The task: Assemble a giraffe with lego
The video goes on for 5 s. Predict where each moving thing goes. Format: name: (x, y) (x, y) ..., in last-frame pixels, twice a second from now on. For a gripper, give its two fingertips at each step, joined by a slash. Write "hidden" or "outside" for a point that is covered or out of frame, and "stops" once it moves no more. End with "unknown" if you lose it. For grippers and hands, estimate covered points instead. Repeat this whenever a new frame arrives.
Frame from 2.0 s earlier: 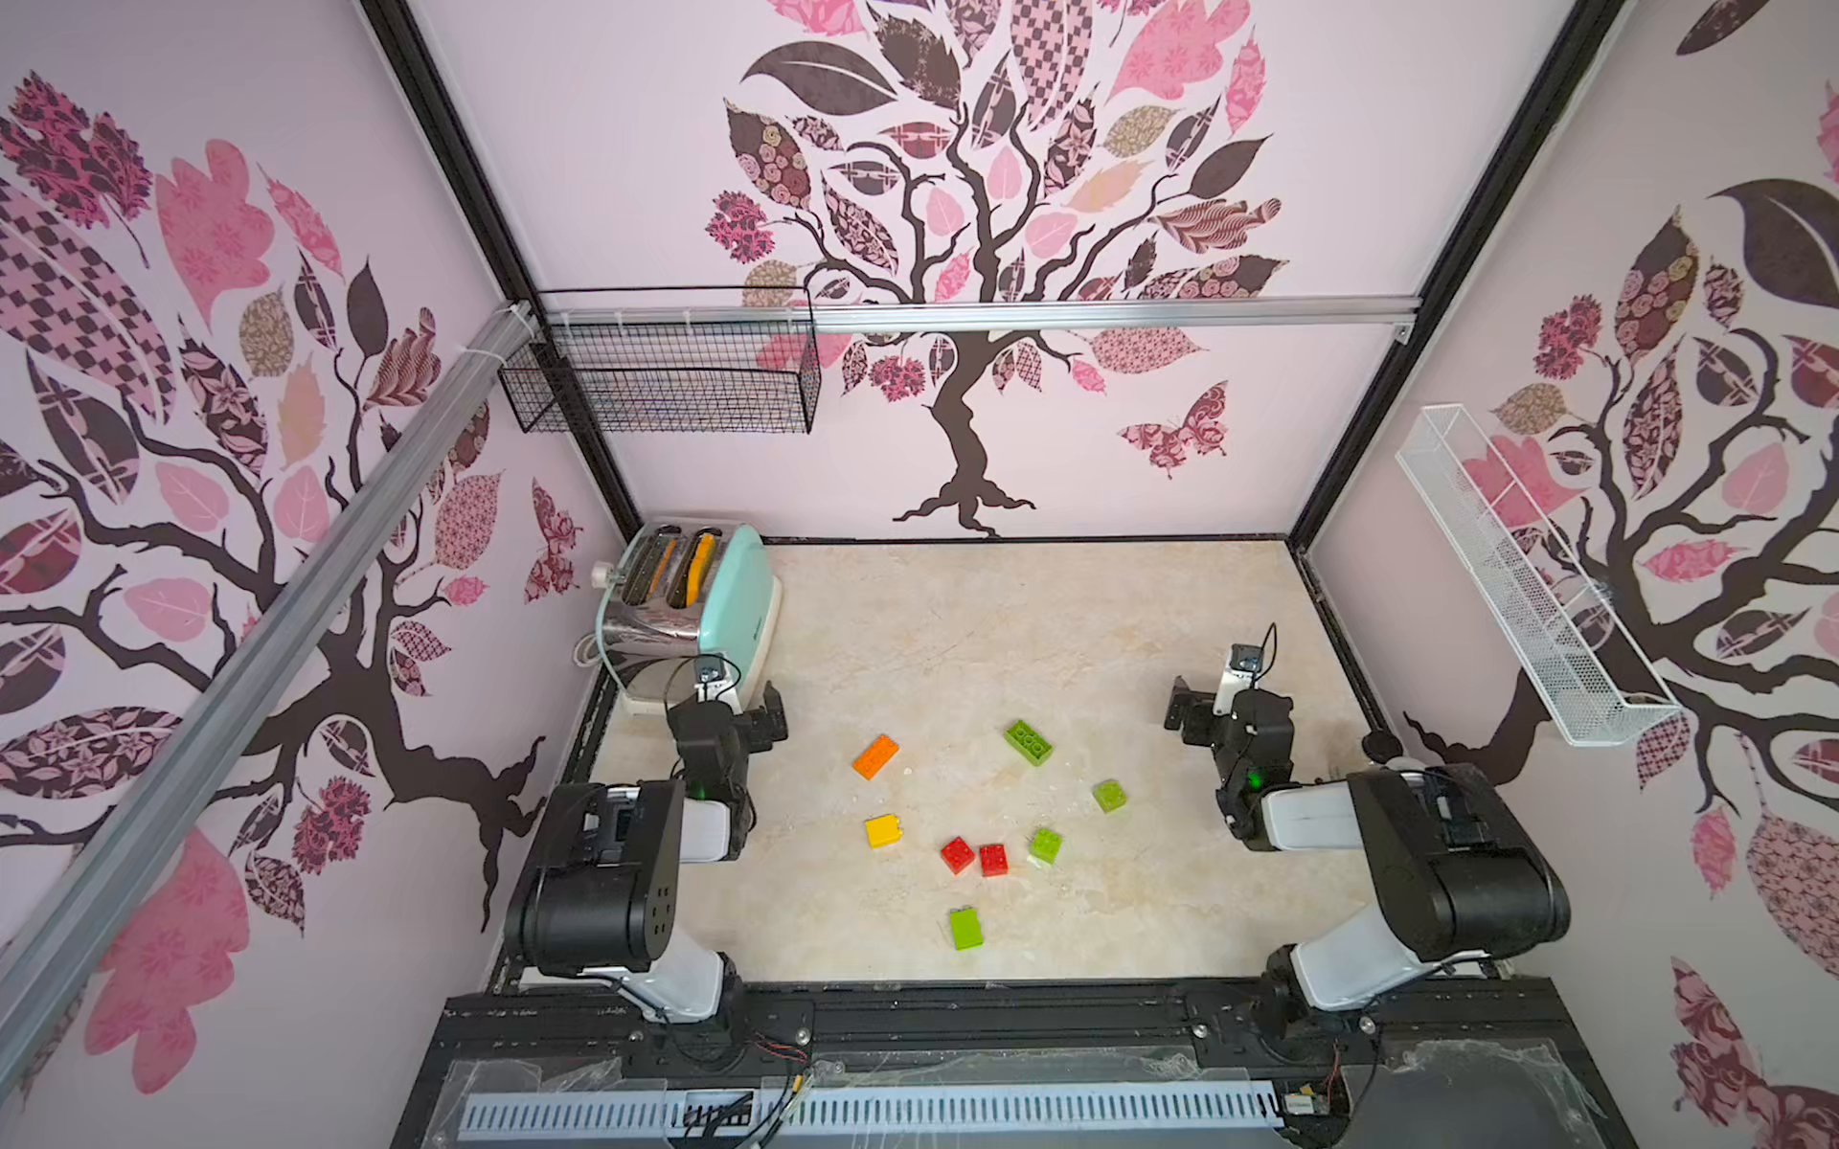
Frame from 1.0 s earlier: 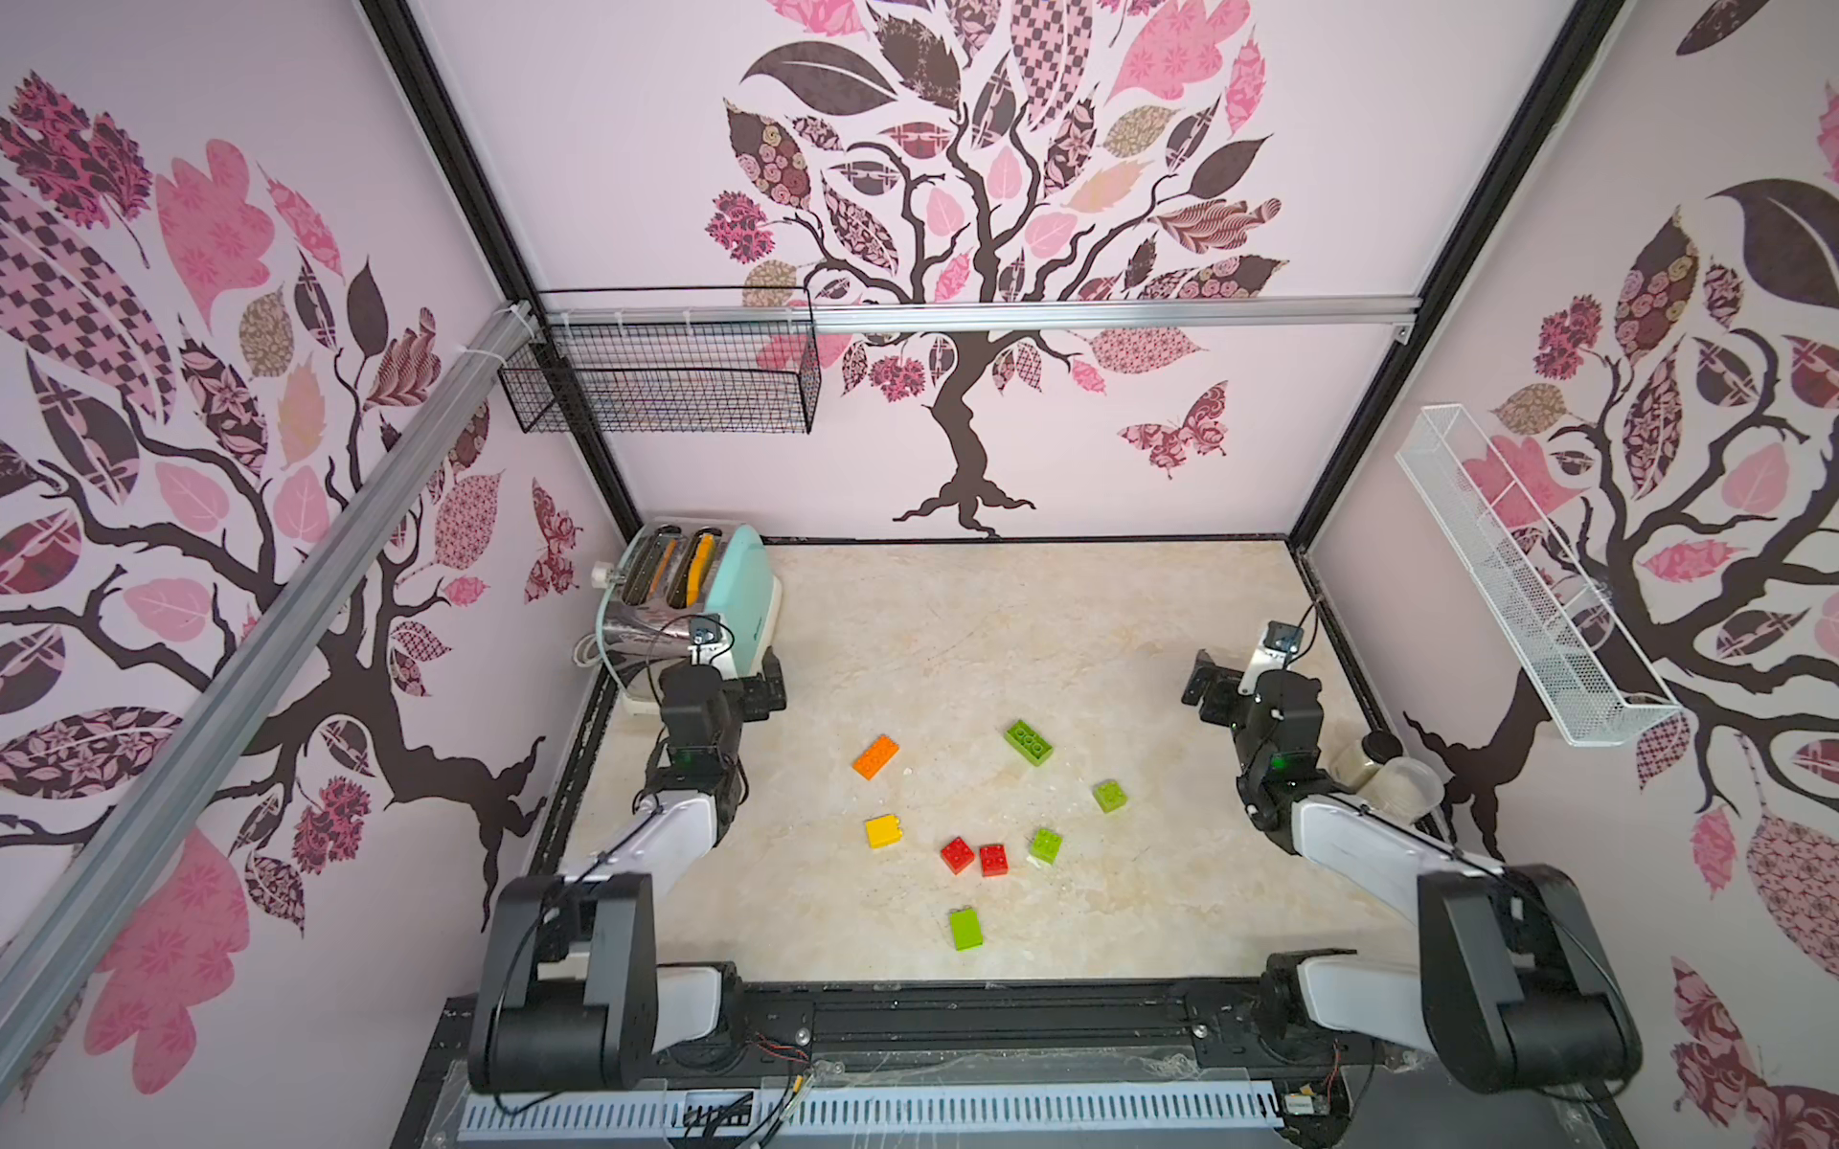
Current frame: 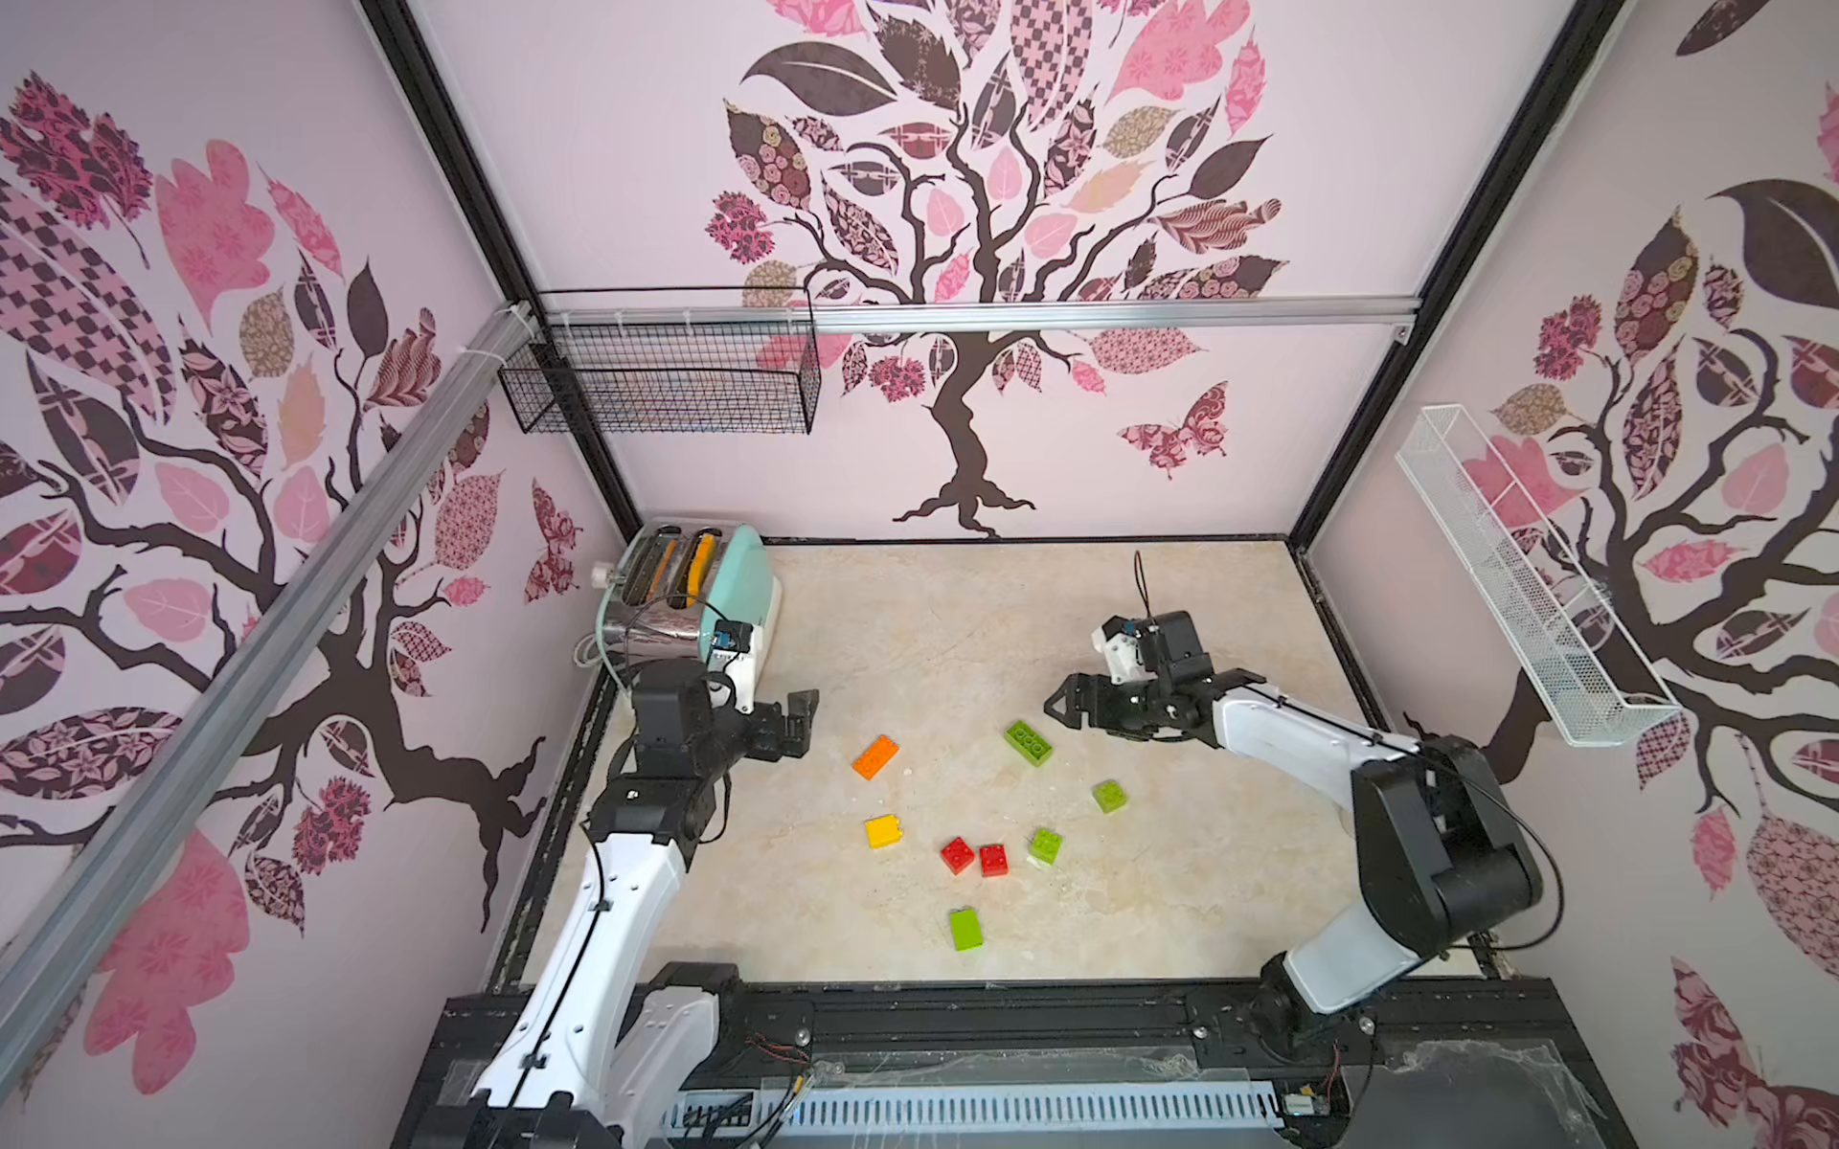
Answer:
robot's left gripper: (743, 683)/(816, 694) (755, 685)/(826, 699) (759, 685)/(829, 700) (760, 685)/(830, 701) (778, 691)/(844, 719) (828, 739)/(880, 784) (844, 772)/(885, 823) (859, 801)/(894, 857) (855, 795)/(891, 840) (861, 800)/(891, 831) (865, 811)/(891, 838)
robot's right gripper: (1047, 705)/(1092, 715) (1018, 714)/(1048, 723) (1003, 733)/(1026, 738) (986, 749)/(1007, 753) (1008, 741)/(1040, 744) (1078, 728)/(1137, 720) (1136, 738)/(1211, 724) (1143, 735)/(1220, 723) stops

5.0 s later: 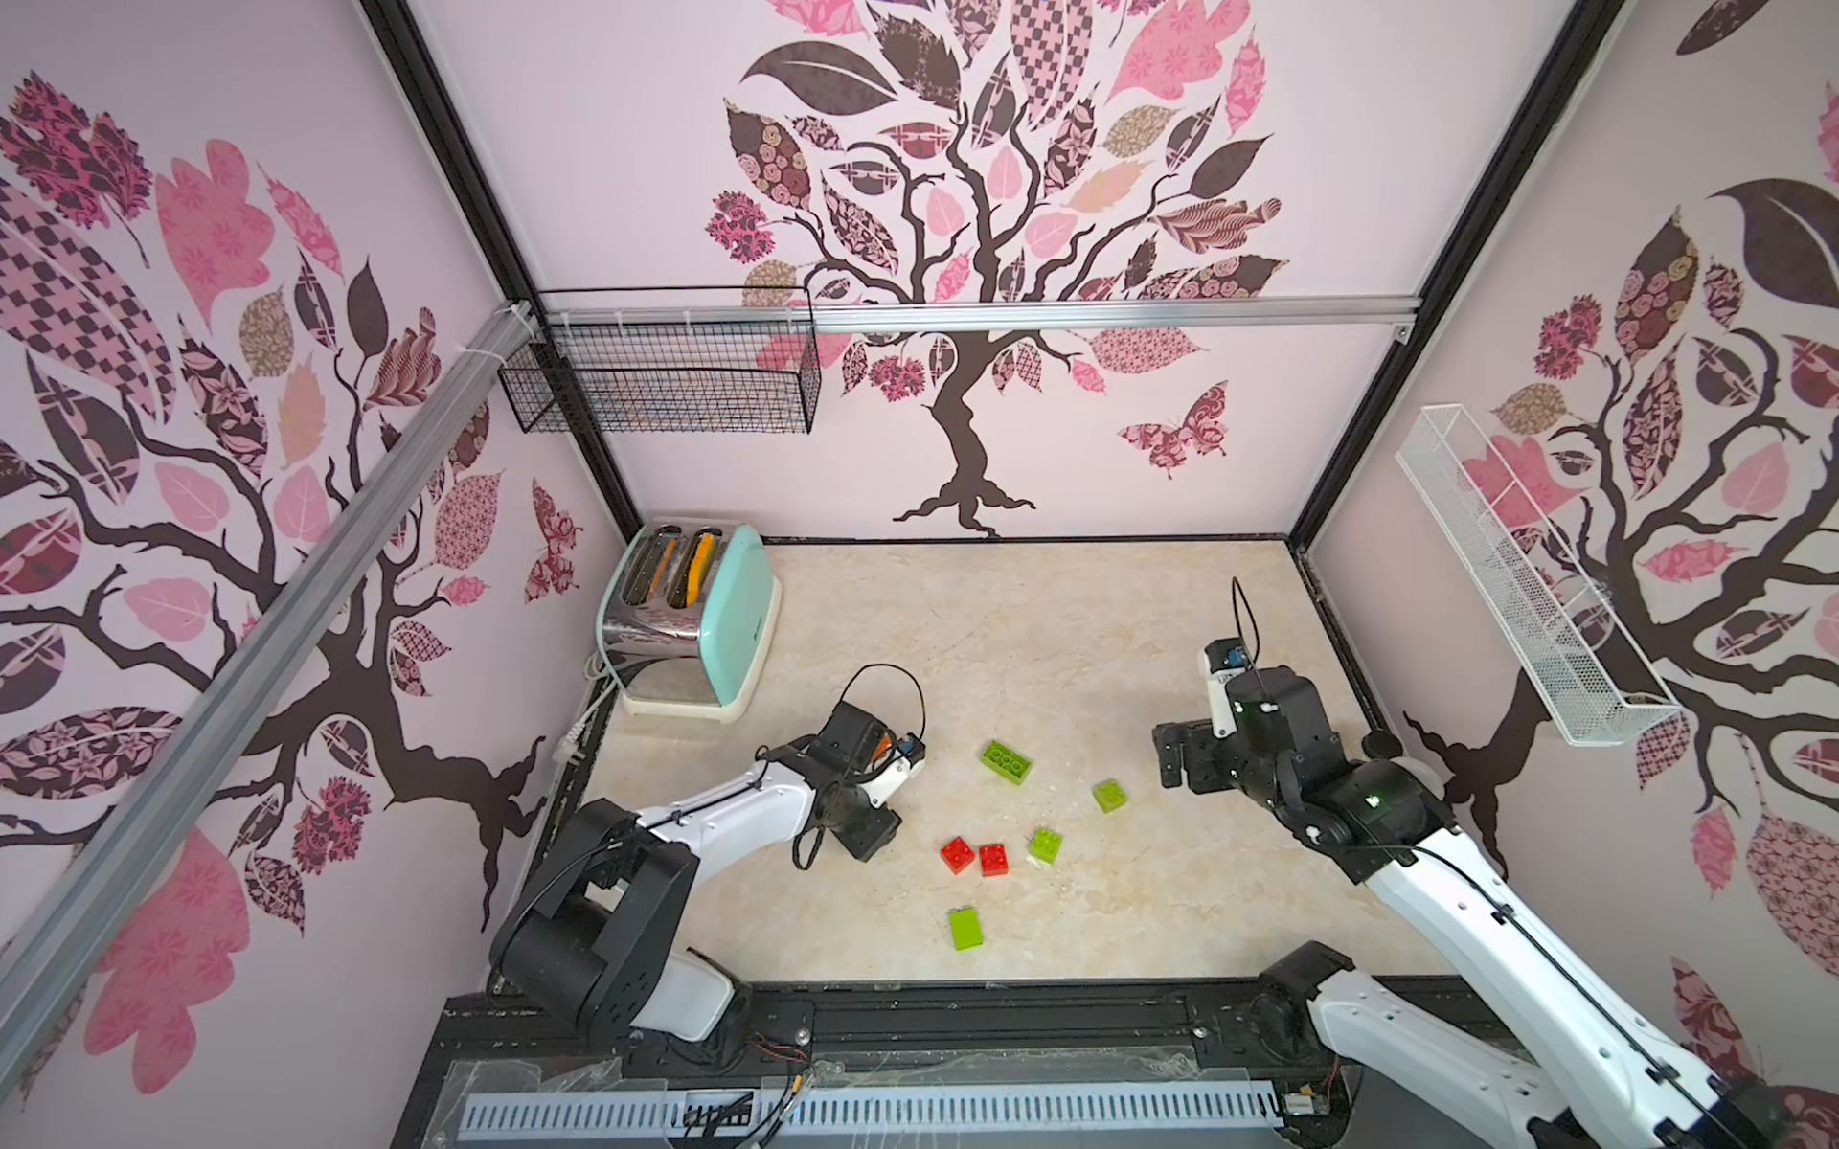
yellow lego brick: hidden hidden (905, 652) (907, 664) (910, 683) (918, 689) (929, 692) (1015, 716) (1132, 755) hidden hidden
robot's left gripper: (865, 811)/(891, 838) (881, 805)/(894, 818) (892, 696)/(913, 704) (900, 670)/(911, 655) (905, 691)/(907, 668) (920, 691)/(920, 668) (921, 692)/(922, 667) (879, 653)/(924, 620) (935, 687)/(967, 735) (974, 728)/(975, 785) (991, 756)/(989, 788)
robot's right gripper: (1154, 733)/(1233, 722) (1155, 733)/(1234, 722) (1157, 723)/(1235, 724) (1067, 695)/(1116, 701) (941, 702)/(988, 698) (911, 689)/(949, 682) (921, 686)/(927, 685) (1014, 701)/(1023, 700) (1125, 756)/(1135, 756) (1153, 783)/(1163, 784) (1151, 793)/(1161, 794)

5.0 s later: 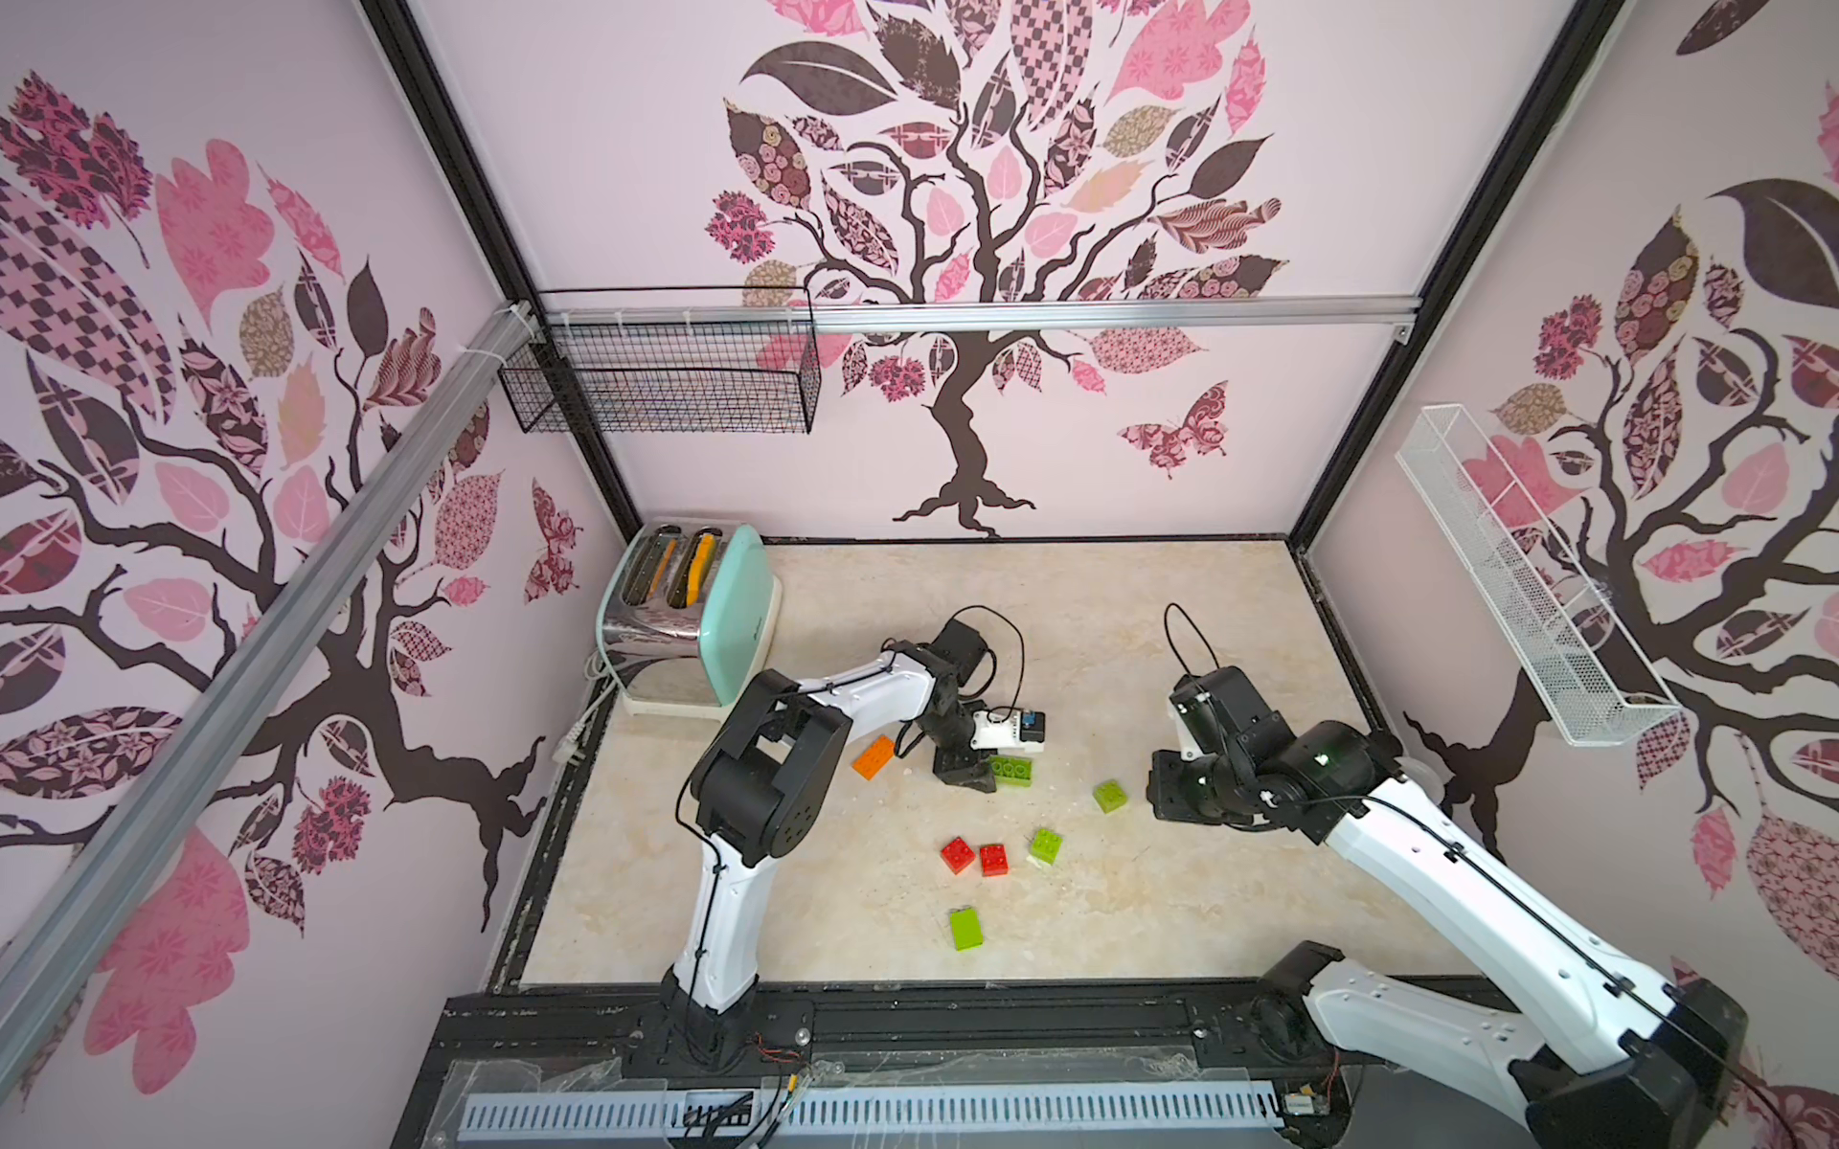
yellow lego brick: hidden hidden hidden (1052, 718) (1011, 732) (1000, 754) (998, 761) stops
robot's left gripper: (991, 756)/(989, 788) (988, 767)/(994, 788) (971, 756)/(994, 795) (886, 693)/(937, 749) (833, 704)/(891, 742) stops
robot's right gripper: (1151, 793)/(1161, 794) (1136, 797)/(1146, 798) (1102, 771)/(1111, 771) (1047, 726)/(1056, 725) (1002, 736)/(1010, 734) (996, 760)/(1004, 757) stops

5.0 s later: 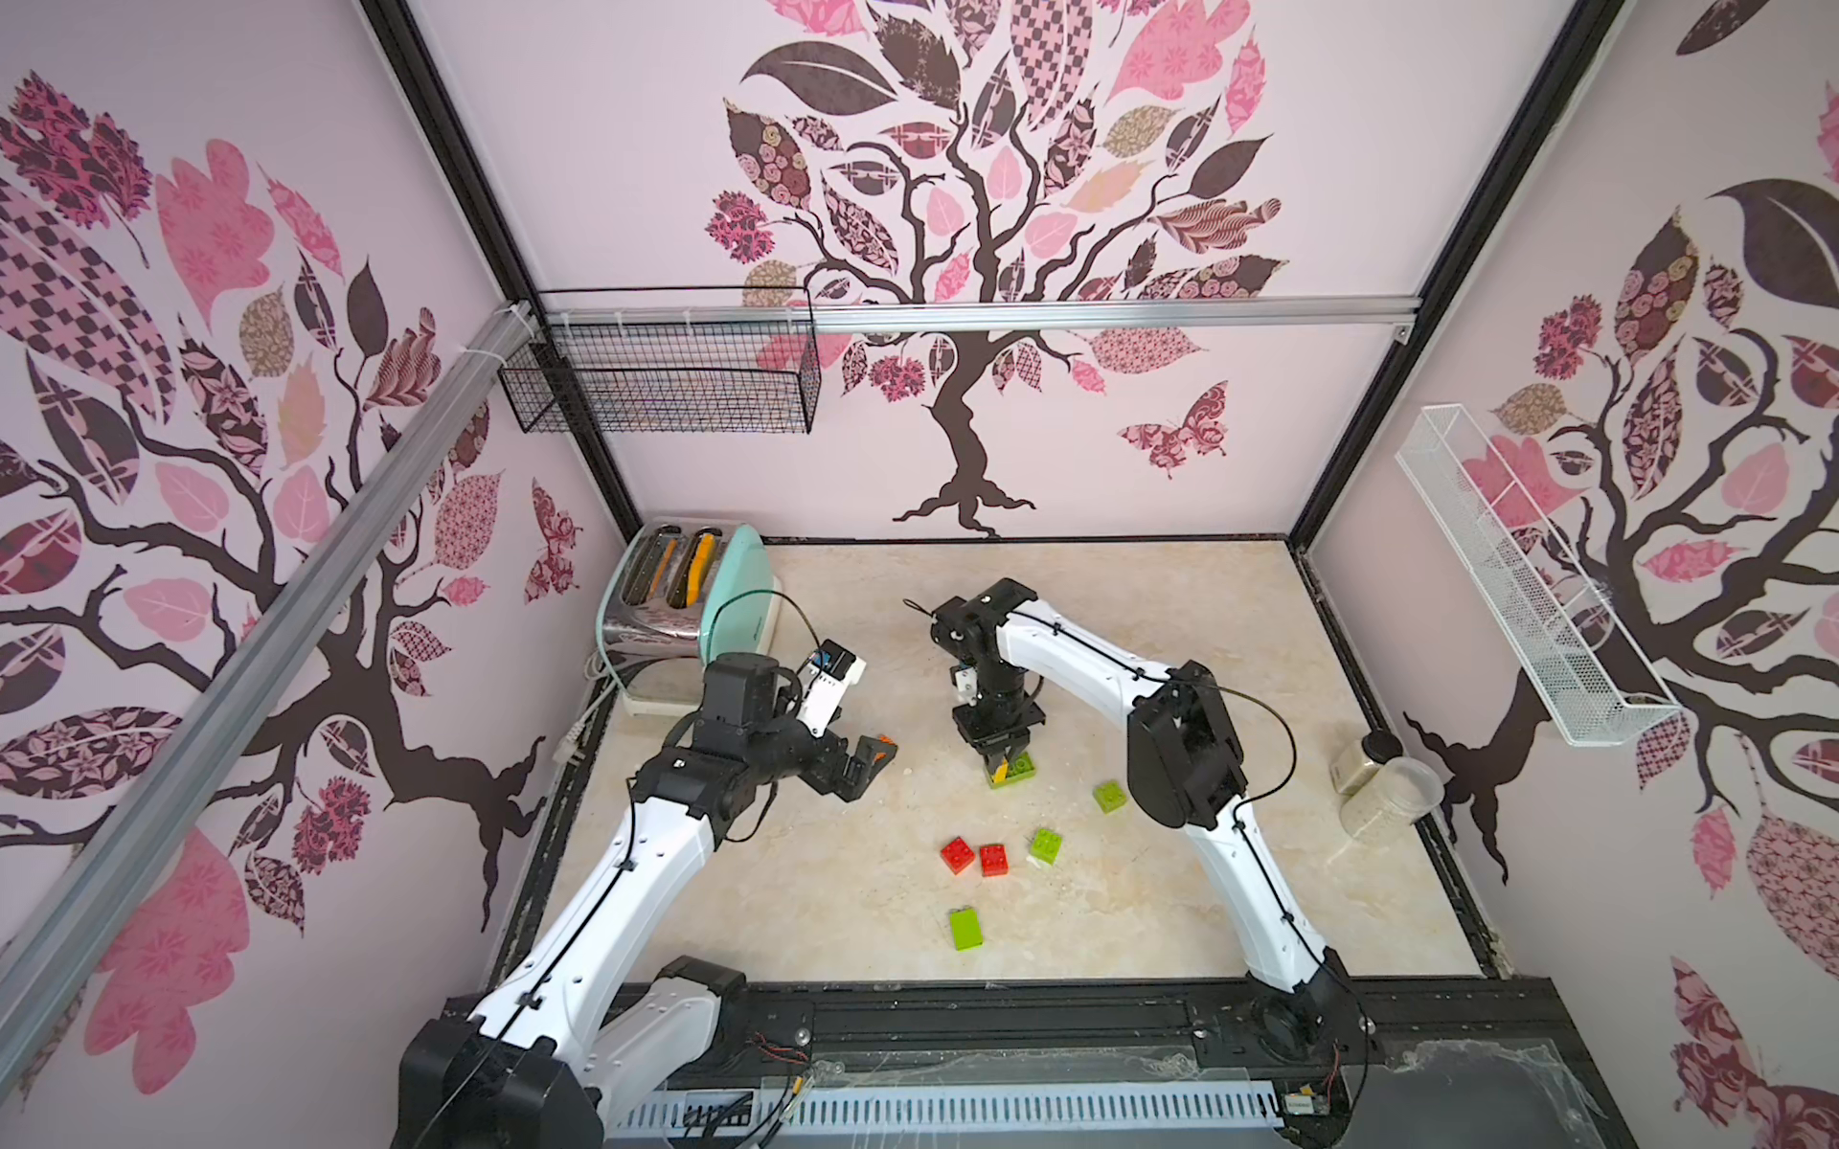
long green lego brick: (1011, 770) (1012, 774) (1014, 779) (1014, 781) (1013, 782) (1006, 784) (1009, 781) (1017, 781) (1052, 790) (1036, 791) (1021, 792)
yellow lego brick: (1000, 770) (1000, 768) (1000, 770) (1000, 770) (999, 770) (996, 771) (1003, 778) (1014, 776) (1052, 784) (1037, 785) (1023, 787)
robot's left gripper: (838, 711)/(894, 750) (842, 713)/(897, 753) (851, 715)/(904, 758) (857, 716)/(910, 762) (856, 716)/(910, 763) (857, 716)/(911, 763) (859, 717)/(913, 765) (857, 719)/(913, 765) (894, 777)/(946, 786) (901, 767)/(952, 776) (932, 791)/(982, 787)
robot's right gripper: (992, 770)/(1000, 767) (993, 771)/(1002, 770) (992, 771)/(1002, 772) (993, 772)/(1002, 773) (994, 775)/(1004, 777) (989, 775)/(998, 778) (1005, 785)/(1015, 785) (1011, 777)/(1021, 778) (1045, 790)/(1054, 788) (1041, 780)/(1050, 776) (1017, 790)/(1026, 788)

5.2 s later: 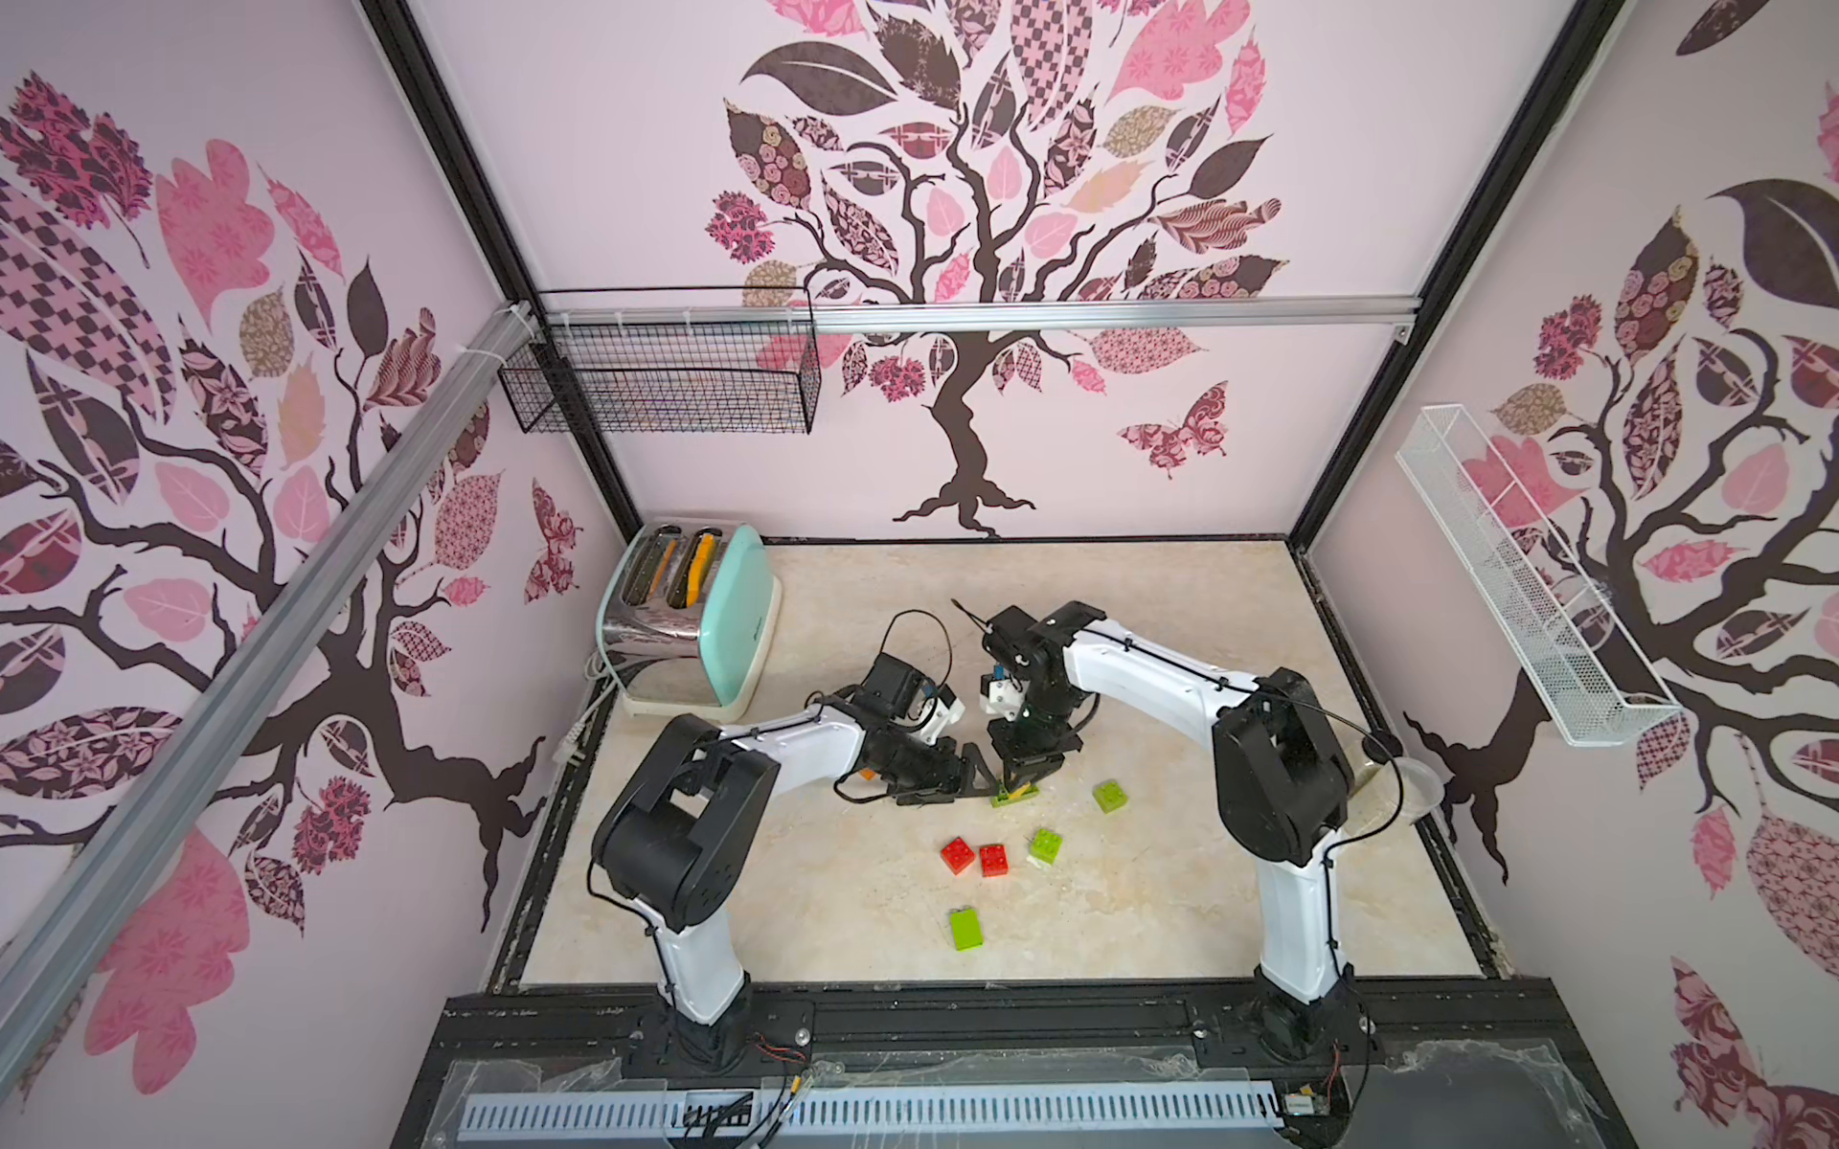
robot's left gripper: (951, 796)/(996, 789) (960, 808)/(995, 804) (966, 806)/(1000, 803) (966, 808)/(997, 805) (972, 807)/(1000, 803) (989, 809)/(1015, 807) (991, 811)/(1011, 811) (947, 811)/(985, 813) (873, 728)/(927, 745) stops

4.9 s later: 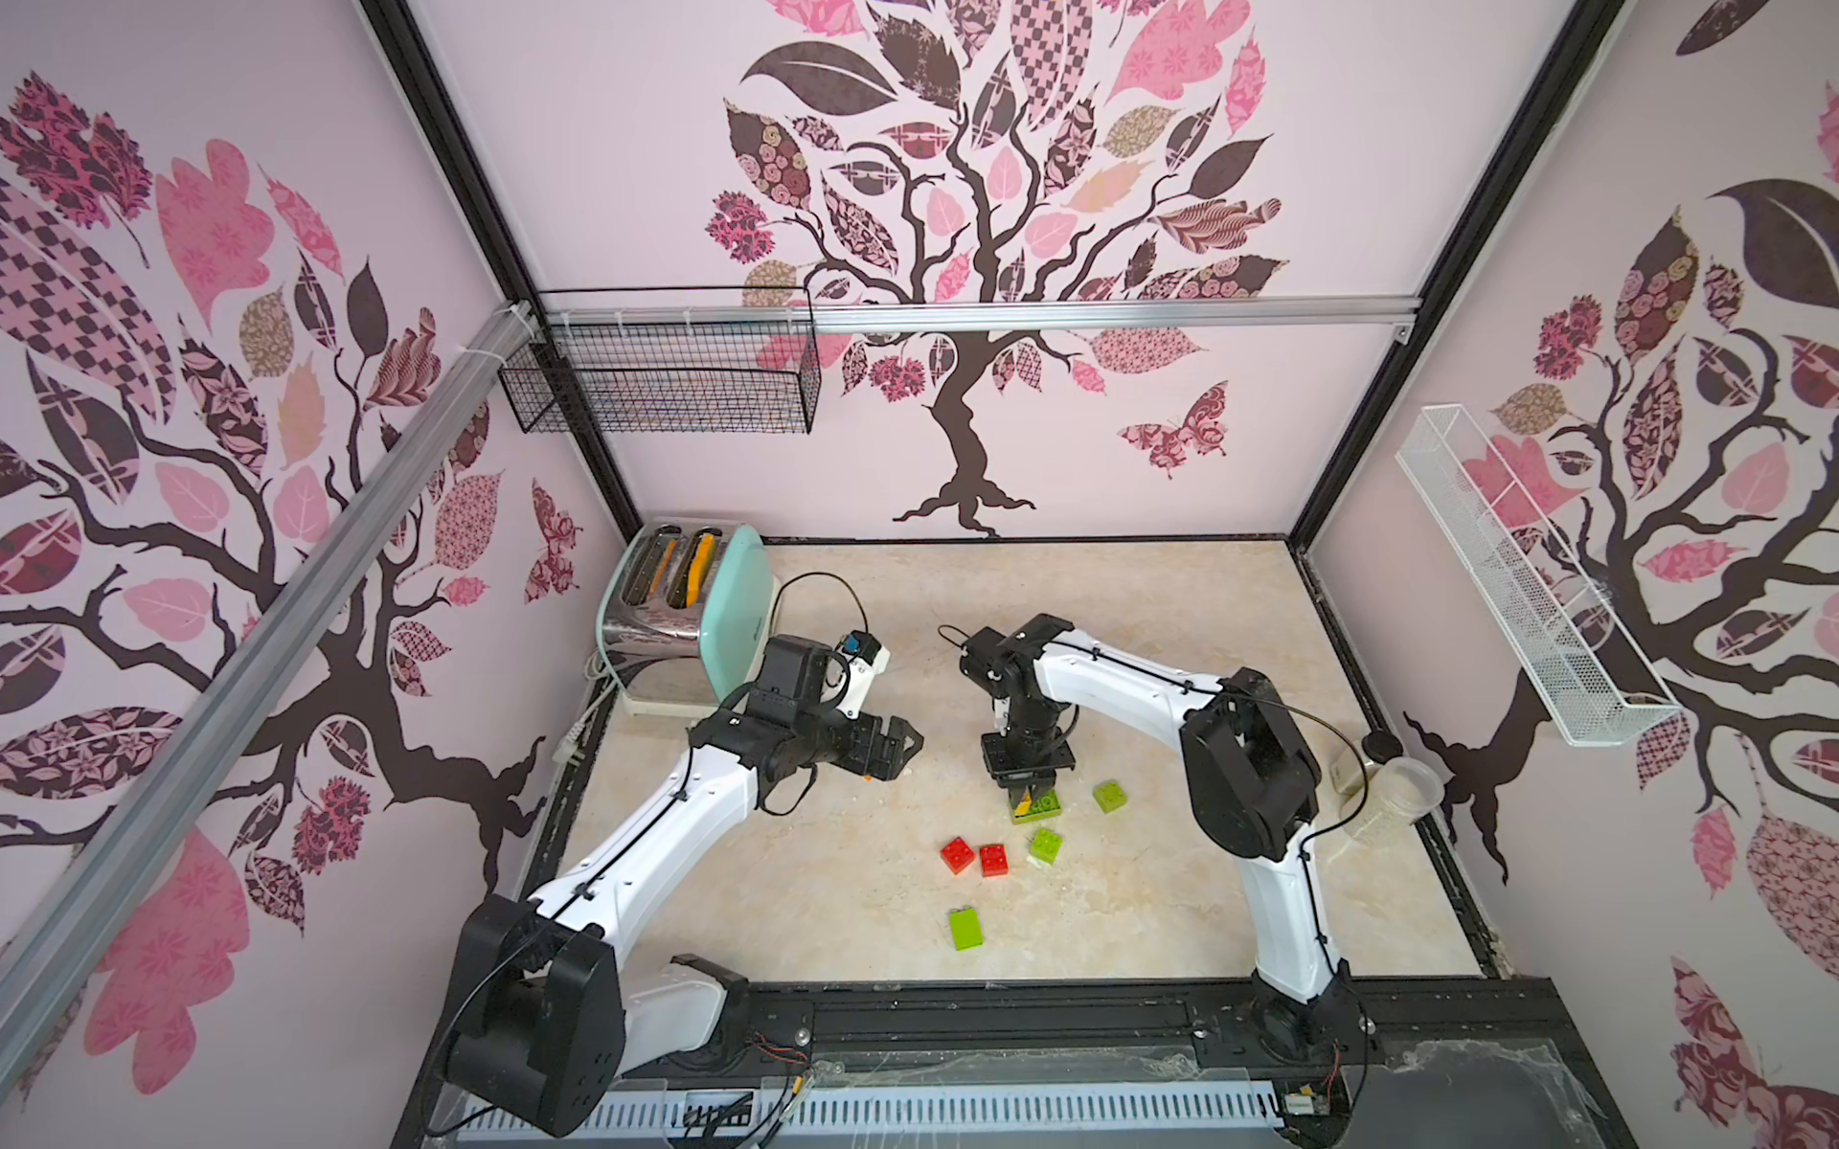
robot's left gripper: (862, 722)/(920, 742) (862, 723)/(920, 743) (864, 724)/(921, 743) (863, 725)/(921, 745) (863, 725)/(921, 746) (862, 719)/(918, 750) (907, 762)/(923, 841) (955, 878)/(924, 952) (971, 898)/(929, 951) (978, 912)/(943, 945) (970, 922)/(950, 942)
robot's right gripper: (1014, 805)/(1024, 803) (1015, 806)/(1025, 805) (1014, 807)/(1024, 806) (1013, 815)/(1022, 814) (1013, 815)/(1022, 813) (1005, 805)/(1035, 800) (1046, 793)/(1100, 782) (1125, 789)/(1195, 784) (1149, 772)/(1219, 768) stops

